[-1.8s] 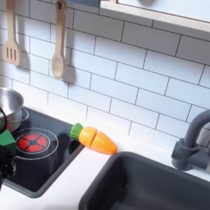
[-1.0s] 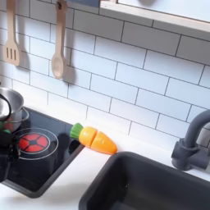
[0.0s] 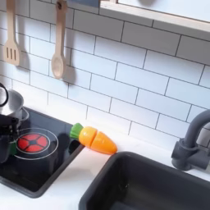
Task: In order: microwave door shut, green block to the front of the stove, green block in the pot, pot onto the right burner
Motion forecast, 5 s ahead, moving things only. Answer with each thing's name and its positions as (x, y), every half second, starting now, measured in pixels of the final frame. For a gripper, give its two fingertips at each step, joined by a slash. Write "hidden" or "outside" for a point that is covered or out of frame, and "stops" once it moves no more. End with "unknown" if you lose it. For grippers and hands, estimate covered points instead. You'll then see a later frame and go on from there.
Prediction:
gripper: outside/(1, 155) outside/(9, 153) outside/(13, 148) outside/(22, 146) outside/(28, 139) (5, 136)/(33, 130) (2, 131)/(29, 126) outside/(15, 128) outside/(8, 131) outside/(8, 134) outside/(6, 135)

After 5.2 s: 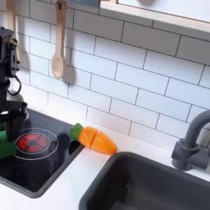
green block: (5, 144) (5, 144) (4, 144) (4, 143) (4, 142) (1, 139) (3, 138) (5, 129) (5, 125) (9, 112) (6, 96)
gripper: outside/(6, 135) outside/(8, 137) outside/(14, 144) outside/(14, 149) outside/(10, 147) outside/(3, 144) outside/(6, 143) outside/(11, 135) outside/(12, 129) (0, 121)/(16, 117) outside/(14, 102)

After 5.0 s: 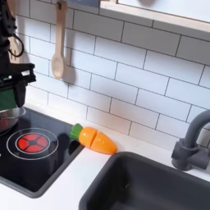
green block: (6, 96) (4, 93) (2, 89) hidden hidden hidden hidden hidden hidden hidden hidden
gripper: outside/(14, 102) outside/(10, 99) outside/(7, 94) outside outside outside outside outside outside outside outside

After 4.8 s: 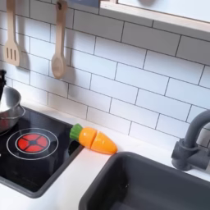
green block: hidden hidden hidden hidden (0, 126) (1, 128) (3, 134) (5, 137) (6, 137) (7, 138) (9, 137)
silver metal pot: (0, 109) (0, 111) (0, 112) (1, 115) (4, 120) (8, 126) (11, 131) (13, 134) (14, 135) stops
gripper: outside outside outside/(0, 113) outside/(4, 119) outside/(8, 124) outside/(16, 128) outside/(21, 136) outside/(21, 139) outside/(22, 139) outside/(27, 131) (1, 133)/(28, 128)

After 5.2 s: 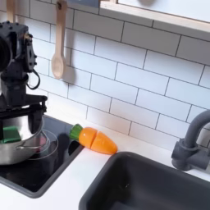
gripper: (1, 133)/(28, 128) outside/(28, 124) outside/(28, 117) outside/(28, 118) (1, 125)/(32, 120) outside/(30, 134) outside/(24, 156) outside/(25, 168) stops

